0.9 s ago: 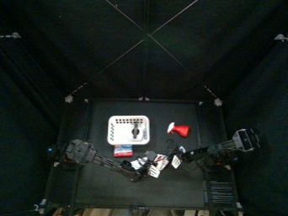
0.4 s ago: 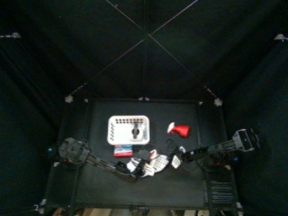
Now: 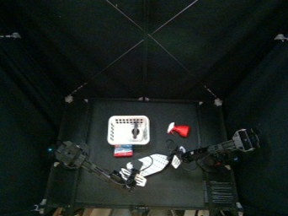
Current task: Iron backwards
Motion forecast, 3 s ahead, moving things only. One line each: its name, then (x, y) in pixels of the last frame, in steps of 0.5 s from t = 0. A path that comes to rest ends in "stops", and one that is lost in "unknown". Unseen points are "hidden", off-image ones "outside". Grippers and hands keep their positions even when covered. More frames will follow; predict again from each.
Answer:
small red and white iron: (134, 166) (133, 166) (132, 165) (137, 165) (145, 161) (150, 161) (154, 161)
robot's left gripper: (137, 171) (135, 171) (134, 172) (140, 173) (147, 169) (153, 167) (155, 166)

